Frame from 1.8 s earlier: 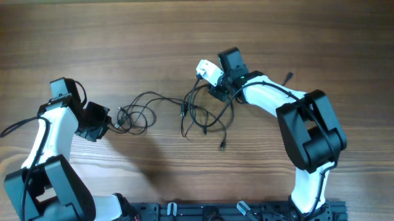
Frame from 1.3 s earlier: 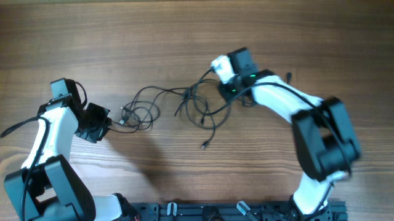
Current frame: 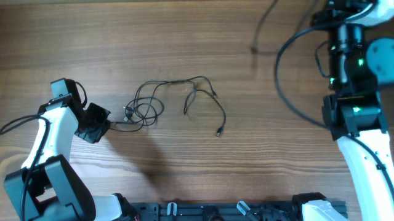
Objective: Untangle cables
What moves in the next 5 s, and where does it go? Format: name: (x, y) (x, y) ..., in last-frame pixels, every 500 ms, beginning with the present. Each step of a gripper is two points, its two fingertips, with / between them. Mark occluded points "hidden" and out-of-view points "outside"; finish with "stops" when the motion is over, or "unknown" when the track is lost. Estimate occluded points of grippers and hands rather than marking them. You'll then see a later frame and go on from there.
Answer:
thick black cable: (274, 31) (276, 61) (278, 92) (279, 104) (279, 104) (278, 104) (284, 102) (318, 92) (346, 92) (366, 109) (385, 125)
robot's left gripper: (109, 128)/(109, 128) (107, 129)/(107, 129) (107, 128)/(107, 128) (105, 125)/(106, 125) (105, 124)/(106, 124) (105, 126)/(106, 125) (102, 132)/(110, 122) (98, 139)/(114, 115) stops
robot's right gripper: outside (355, 45)/(357, 46) (283, 75)/(309, 86) (279, 85)/(301, 103) (268, 92)/(289, 112) (267, 90)/(284, 112) (275, 101)/(278, 104) (289, 91)/(290, 91) outside outside outside

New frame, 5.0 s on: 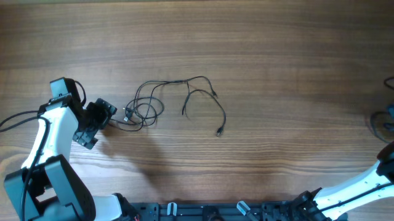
thin black cable: (171, 99) (171, 99) (171, 99) (171, 99) (171, 99) (176, 101) (201, 106) (226, 112) (231, 113) (233, 112) (236, 108)
black USB cable: (159, 106) (159, 106) (159, 106) (159, 106) (159, 106) (163, 106) (184, 110) (214, 115) (220, 115) stops
robot's left gripper: (98, 139)/(114, 115) (98, 139)/(114, 115) (98, 139)/(114, 115) (98, 139)/(114, 115) (98, 139)/(114, 115) (96, 134)/(112, 110) (113, 128)/(126, 104) (141, 127)/(150, 102) (178, 131)/(193, 114) (193, 144)/(204, 130) (186, 131)/(186, 131)
robot's right gripper: outside outside (307, 47)/(318, 66) (201, 81)/(224, 83) (179, 105)/(194, 102) (179, 95)/(179, 95) (222, 94)/(222, 94) (245, 86)/(245, 86) (234, 87)/(234, 87) (237, 83)/(237, 83) (243, 83)/(244, 83)

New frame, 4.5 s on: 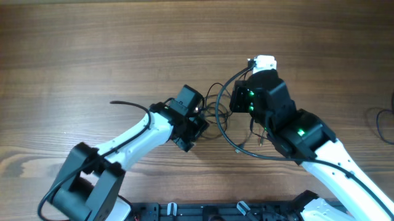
thin black cable: (233, 112) (236, 108) (236, 110) (236, 113) (245, 108) (246, 104) (243, 101) (261, 94) (260, 94) (240, 109) (241, 112)
black USB cable: (222, 116) (222, 115) (223, 115) (224, 115) (227, 114) (209, 113) (183, 111) (144, 108) (145, 109) (183, 110) (195, 115)
robot's left gripper: (193, 144)/(204, 130) (186, 131)/(186, 131) (148, 125)/(165, 102) (177, 129)/(197, 112) (203, 123)/(206, 120) (204, 123)/(204, 123) (148, 109)/(148, 109) (91, 112)/(91, 112) (128, 96)/(128, 96) (170, 96)/(170, 96) (184, 104)/(184, 104)
robot's right gripper: (237, 83)/(237, 83) (243, 83)/(244, 83) (258, 83)/(266, 85) (238, 95)/(248, 98) (267, 90)/(280, 98) (253, 85)/(263, 92) (284, 83)/(284, 83) (363, 74)/(363, 74) (323, 69)/(326, 71) (242, 88)/(261, 85) (212, 95)/(224, 84)

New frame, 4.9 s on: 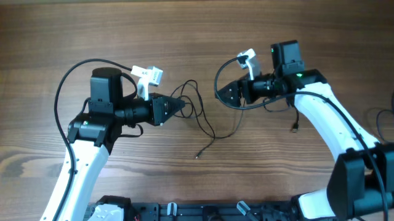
black USB cable: (195, 115) (196, 116) (195, 121) (192, 126) (192, 125) (191, 123) (191, 124) (193, 123) (198, 122) stops
robot's left gripper: (183, 103)/(183, 103) (188, 108)/(188, 108) (188, 108)/(189, 109) (174, 106)/(180, 106) (161, 109)/(171, 101) (158, 116)/(168, 103) (152, 116)/(162, 103) (155, 119)/(166, 107) (167, 107)/(178, 98) (167, 103)/(181, 98) (160, 102)/(170, 99)
robot's right gripper: (216, 95)/(229, 87) (199, 93)/(206, 79) (195, 81)/(195, 80) (207, 74)/(207, 74) (216, 90)/(224, 87) (189, 112)/(202, 99) (188, 110)/(189, 110) (204, 118)/(204, 118) (213, 119)/(213, 118) (211, 117)/(211, 117) (208, 118)/(208, 117)

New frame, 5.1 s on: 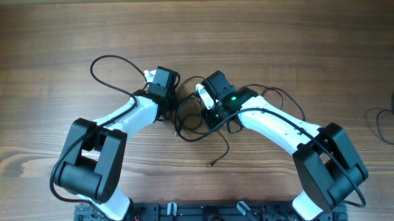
thin black cable: (244, 108) (244, 108) (245, 108) (245, 109) (283, 115) (326, 122) (326, 118) (326, 117) (326, 118) (323, 119) (323, 119)
black USB cable: (198, 122) (199, 120) (200, 119) (200, 118) (205, 112) (212, 106) (212, 106) (212, 106) (212, 103) (217, 95) (235, 99)
robot's left gripper: (158, 103)/(169, 100) (155, 100)/(176, 97) (161, 100)/(182, 98) (176, 98)/(176, 98) (129, 104)/(129, 104) (124, 111)/(146, 100) (173, 85)/(199, 75) (230, 99)/(256, 91) (240, 111)/(240, 111) (273, 67)/(273, 67) (217, 77)/(217, 77)
robot's right gripper: (208, 117)/(208, 117) (206, 122)/(206, 122) (202, 114)/(202, 113) (206, 117)/(206, 117) (311, 76)/(311, 76) (342, 84)/(343, 84) (353, 95)/(353, 95) (363, 106)/(363, 106) stops

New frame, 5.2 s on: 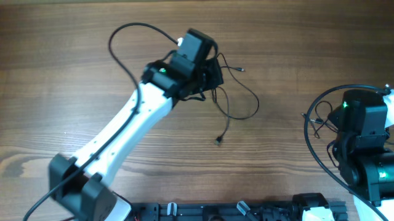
thin black cable: (323, 119) (323, 120) (322, 121) (320, 124) (319, 125) (319, 125) (319, 125) (320, 126) (319, 129) (325, 97) (331, 65)
black USB cable: (234, 99) (248, 114) (259, 123) (259, 123) (259, 122) (258, 120) (256, 115) (256, 115) (256, 115) (230, 104) (204, 93)
robot's left gripper: (218, 77)/(218, 77) (249, 93)/(249, 93) (241, 95)/(270, 96) (226, 96)/(253, 87) (251, 111)/(277, 99) (247, 115)/(273, 100) (273, 120)/(293, 110) (275, 120)/(292, 113) (282, 115)/(282, 115) (234, 102)/(234, 102) (193, 87)/(193, 87)
robot's right gripper: (362, 107)/(363, 108) (362, 108)/(362, 108) (362, 108)/(362, 108) (361, 107)/(363, 108) (362, 108)/(363, 109) (363, 108)/(363, 109) (364, 109)/(364, 109) (366, 110)/(366, 110) (359, 110)/(360, 110) (338, 93)/(338, 93) (350, 5)/(350, 5)

